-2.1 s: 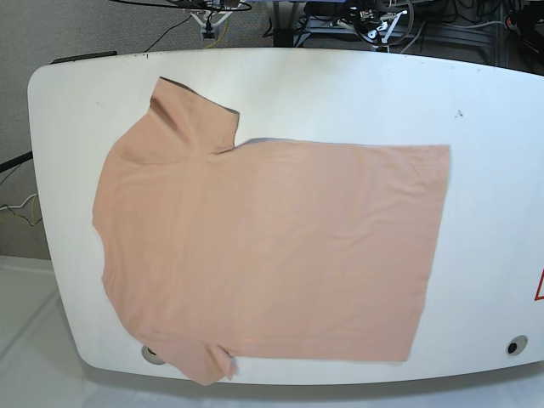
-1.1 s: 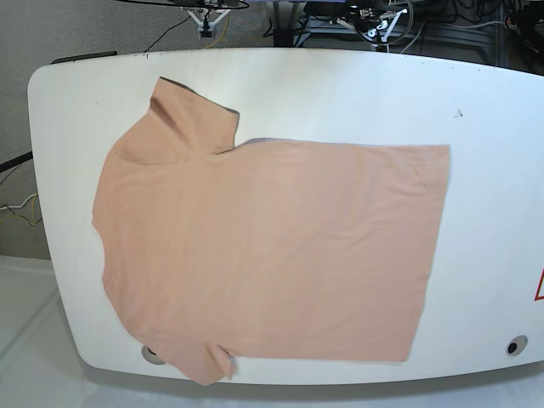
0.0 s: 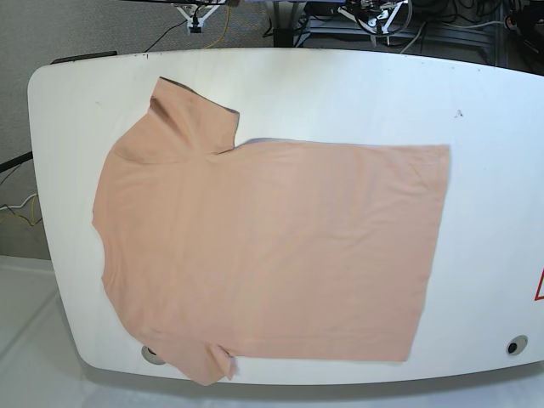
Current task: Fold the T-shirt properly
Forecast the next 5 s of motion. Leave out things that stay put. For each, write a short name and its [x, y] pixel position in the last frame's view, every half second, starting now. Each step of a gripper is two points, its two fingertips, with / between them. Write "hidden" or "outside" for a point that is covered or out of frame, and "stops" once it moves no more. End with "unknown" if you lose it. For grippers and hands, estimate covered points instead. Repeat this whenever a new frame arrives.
robot's left gripper: [367, 21]/[367, 22] [367, 21]/[367, 21] [367, 21]/[367, 21] [367, 18]/[367, 18] [367, 16]/[367, 16] [367, 17]/[367, 17] [368, 16]/[368, 16] [374, 8]/[374, 8] [376, 8]/[375, 8] [373, 12]/[373, 12] [386, 11]/[385, 11]
robot's right gripper: [209, 1]/[208, 1] [210, 1]/[209, 1] [209, 2]/[208, 2] [209, 0]/[208, 0] [209, 0]/[208, 0] [209, 0]/[208, 0] outside outside stops

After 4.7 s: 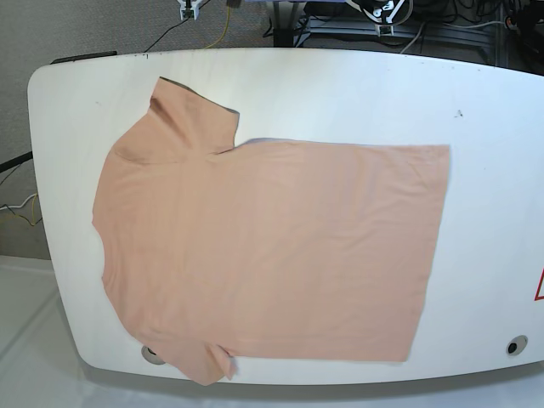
robot's left gripper: [373, 11]/[373, 11] [403, 2]/[403, 2] [433, 2]/[433, 2] [446, 16]/[446, 16] [462, 37]/[462, 37] [473, 67]/[472, 67] [466, 86]/[465, 86] [477, 105]/[458, 102] [485, 132]/[475, 131] [486, 162]/[484, 162] [497, 171]/[469, 170]
robot's right gripper: outside outside outside outside outside [137, 17]/[136, 17] [121, 58]/[120, 58] [118, 82]/[115, 82] [144, 99]/[131, 100] [147, 115]/[129, 115] [139, 112]/[122, 112]

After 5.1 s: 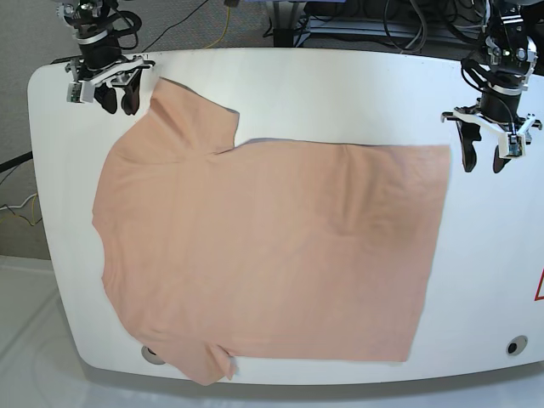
robot's left gripper: [496, 172]/[471, 171] [484, 154]/[462, 152] [484, 154]/[463, 153] [488, 155]/[466, 156] [485, 154]/[464, 154] [490, 149]/[470, 150] [479, 142]/[464, 147] [472, 143]/[459, 148] [454, 142]/[441, 146] [447, 147]/[434, 152] [441, 150]/[437, 152]
robot's right gripper: [136, 113]/[119, 112] [149, 111]/[131, 111] [155, 104]/[140, 103] [169, 105]/[155, 103] [168, 106]/[155, 103] [169, 107]/[155, 104] [164, 105]/[161, 104] stops

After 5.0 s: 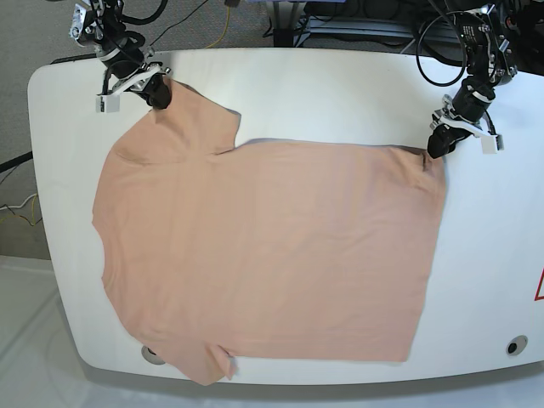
peach T-shirt: [258, 241] [258, 241] [257, 238] [256, 232] [252, 219] [255, 205] [256, 207] [255, 213] [254, 221] [256, 237] [256, 242]
robot's left gripper: [441, 150]/[437, 152] [436, 151]/[435, 151] [438, 148]/[438, 148] [441, 136]/[440, 136] [443, 126]/[443, 126] [451, 112]/[451, 112] [457, 116]/[456, 116] [456, 135]/[455, 135] [454, 165]/[453, 165] [455, 190]/[454, 190] [452, 199]/[451, 199]
robot's right gripper: [165, 105]/[164, 105] [165, 106]/[164, 106] [164, 104]/[163, 104] [158, 97]/[157, 97] [138, 88]/[138, 88] [144, 70]/[143, 70] [138, 86]/[137, 86] [135, 117]/[134, 117] [130, 148]/[129, 148] [130, 180]/[129, 180] [127, 197]/[126, 197]

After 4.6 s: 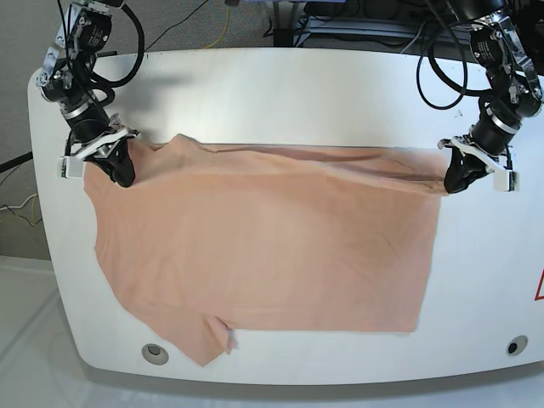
peach T-shirt: [256, 240] [256, 243] [256, 246] [257, 249] stops
robot's left gripper: [454, 191]/[454, 191] [450, 200]/[449, 200] [452, 216]/[452, 216] [453, 223]/[453, 223] [453, 211]/[452, 211] [467, 222]/[445, 224] [470, 227]/[448, 225] [481, 199]/[461, 196] [472, 180]/[448, 178] [457, 177]/[435, 176] [459, 178]/[438, 176]
robot's right gripper: [130, 184]/[129, 184] [125, 201]/[125, 200] [124, 220]/[123, 220] [135, 229]/[134, 229] [137, 226]/[136, 226] [139, 228]/[115, 225] [114, 212]/[89, 210] [124, 177]/[100, 173] [110, 175]/[86, 169] [114, 181]/[90, 173] [116, 189]/[96, 181]

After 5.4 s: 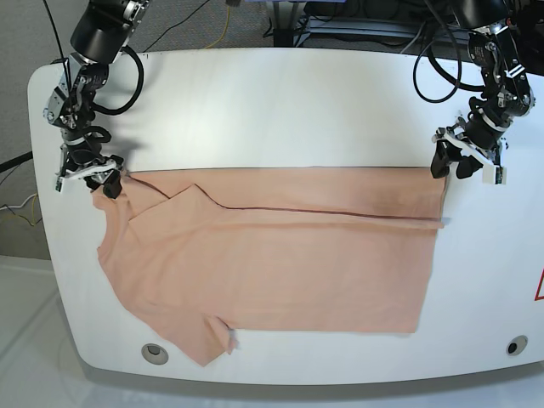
peach T-shirt: [258, 252] [259, 252] [259, 252] [259, 252] [259, 252] [261, 248] [263, 222] [261, 211] [258, 188] [260, 169] [259, 157]
robot's left gripper: [460, 178]/[439, 177] [457, 176]/[439, 176] [458, 174]/[439, 175] [455, 182]/[438, 183] [445, 183]/[444, 183] [447, 175]/[446, 175] [451, 146]/[451, 146] [452, 134]/[452, 134] [452, 110]/[451, 110] [454, 86]/[453, 86] [453, 80]/[453, 80]
robot's right gripper: [117, 194]/[103, 187] [114, 193]/[112, 192] [114, 193]/[112, 192] [115, 195]/[113, 194] [115, 195]/[113, 195] [116, 190]/[114, 189] [114, 163]/[112, 162] [111, 150]/[109, 150] [103, 124]/[101, 123] [106, 103]/[104, 102] [105, 89]/[103, 88]

